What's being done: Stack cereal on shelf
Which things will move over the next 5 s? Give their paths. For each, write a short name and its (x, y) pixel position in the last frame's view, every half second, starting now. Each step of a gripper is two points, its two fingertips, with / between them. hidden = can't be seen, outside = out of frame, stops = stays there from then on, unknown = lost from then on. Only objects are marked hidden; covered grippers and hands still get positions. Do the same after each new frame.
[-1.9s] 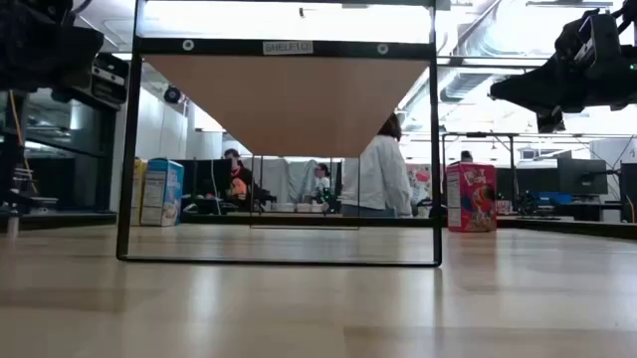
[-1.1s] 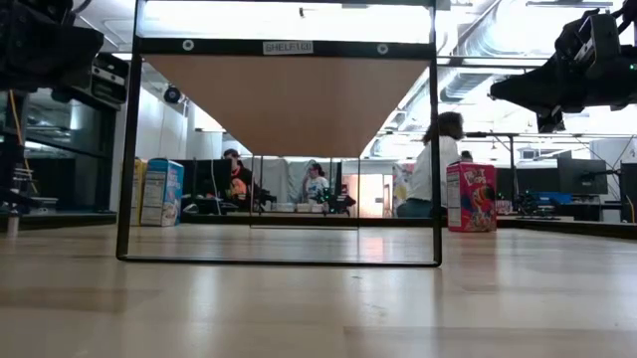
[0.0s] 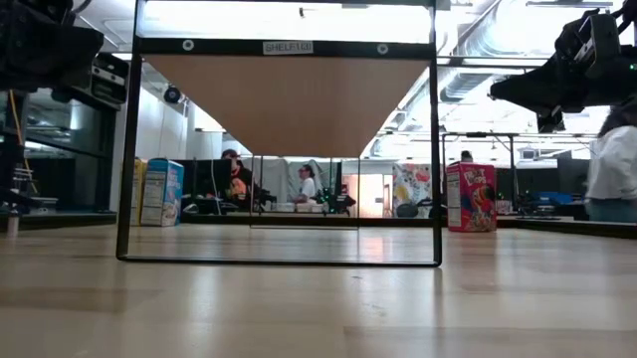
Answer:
robot's right gripper: (490, 91)/(490, 91) (490, 91)/(490, 91) (490, 91)/(490, 91) (490, 91)/(490, 91) (499, 39)/(499, 39) (465, 94)/(475, 98) (478, 148)/(475, 141) (489, 169)/(473, 158) (475, 177)/(454, 171) (479, 177)/(462, 171) (477, 179)/(465, 175)

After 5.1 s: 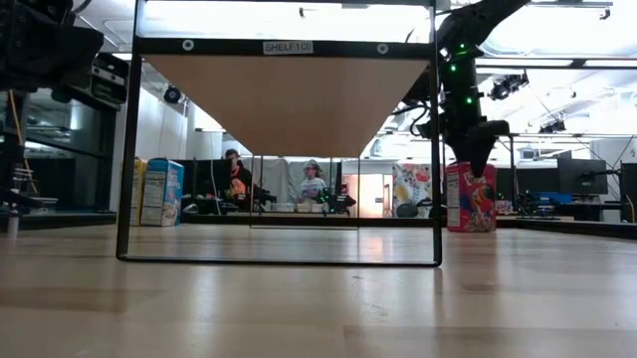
red Froot Loops cereal box: (471, 197) (478, 182) (420, 82) (379, 18) hidden hidden (383, 107) (433, 201) (444, 221) stops
robot's right gripper: (476, 179)/(466, 175) (481, 162)/(474, 160) (417, 42)/(421, 50) (382, 33)/(392, 42) (371, 67)/(380, 75) (365, 67)/(374, 74) (356, 65)/(370, 75) (357, 69)/(368, 78) (436, 120)/(446, 118) (430, 162)/(448, 173) (428, 176)/(429, 177)

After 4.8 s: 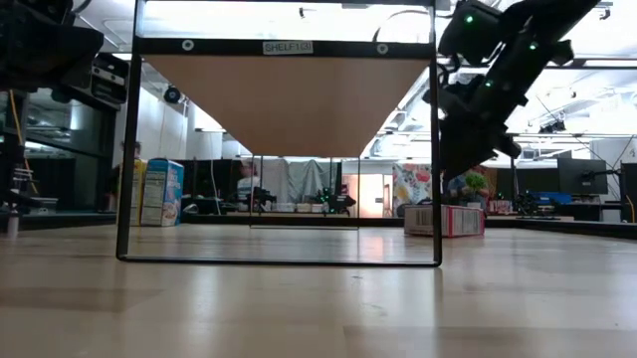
red Froot Loops cereal box: (444, 221) (444, 221) (458, 220) (462, 220) (463, 220) (463, 220) (463, 220) (464, 213) (465, 205) (467, 197) (445, 208)
robot's right gripper: (433, 174)/(441, 179) (425, 206)/(425, 207) (469, 216)/(469, 216) (483, 201)/(483, 201) (478, 199)/(478, 199) (469, 189)/(469, 189) (475, 198)/(475, 198) (473, 200)/(473, 200) (476, 207)/(476, 207) (480, 215)/(480, 215) (483, 219)/(483, 219)

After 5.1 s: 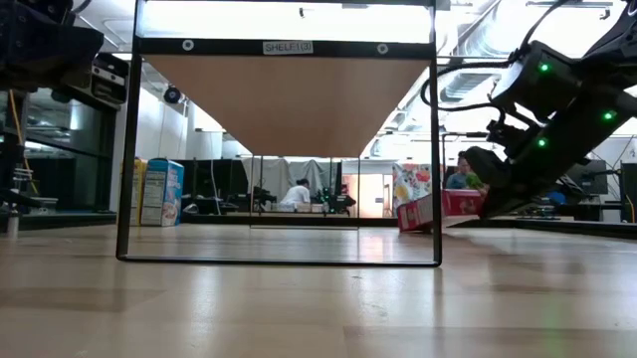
robot's right gripper: (479, 216)/(479, 216) (454, 194)/(454, 194) (430, 192)/(430, 192) (418, 212)/(418, 212) (480, 207)/(480, 207) (425, 177)/(425, 177) (413, 209)/(413, 209) (465, 218)/(465, 218) (448, 194)/(448, 194) (449, 202)/(449, 202) (448, 211)/(448, 211)

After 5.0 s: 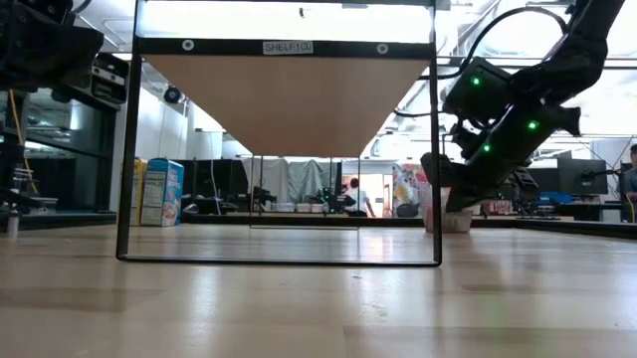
red Froot Loops cereal box: (445, 208) (450, 196) (450, 196) (450, 196) (450, 196) (450, 196) (450, 196) (450, 196) (450, 196) (450, 196) (436, 150)
robot's right gripper: (448, 211)/(448, 211) (449, 215)/(449, 215) (450, 226)/(450, 226) (421, 102)/(421, 102) (417, 87)/(426, 95) (434, 130)/(438, 139) (450, 142)/(445, 142) (449, 171)/(444, 166) (450, 184)/(445, 181) (453, 190)/(448, 187) (446, 161)/(445, 161)

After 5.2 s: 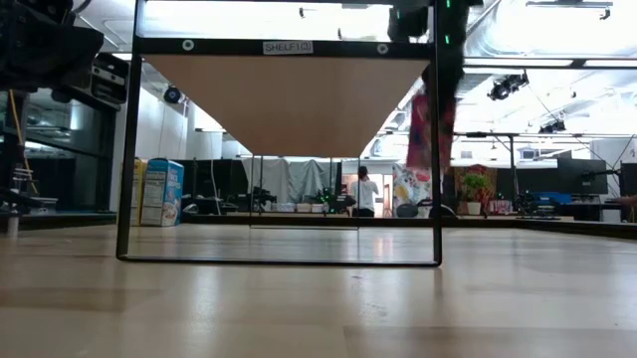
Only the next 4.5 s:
red Froot Loops cereal box: (431, 132) (385, 62) (365, 71) (362, 70) hidden hidden hidden hidden hidden hidden
robot's right gripper: (433, 124)/(433, 127) (380, 52)/(382, 56) (365, 82)/(364, 84) (355, 76)/(355, 80) (347, 70)/(347, 77) (331, 64)/(333, 72) (315, 53)/(319, 63) (332, 17)/(335, 29) (404, 60)/(408, 69) (387, 75)/(388, 90)

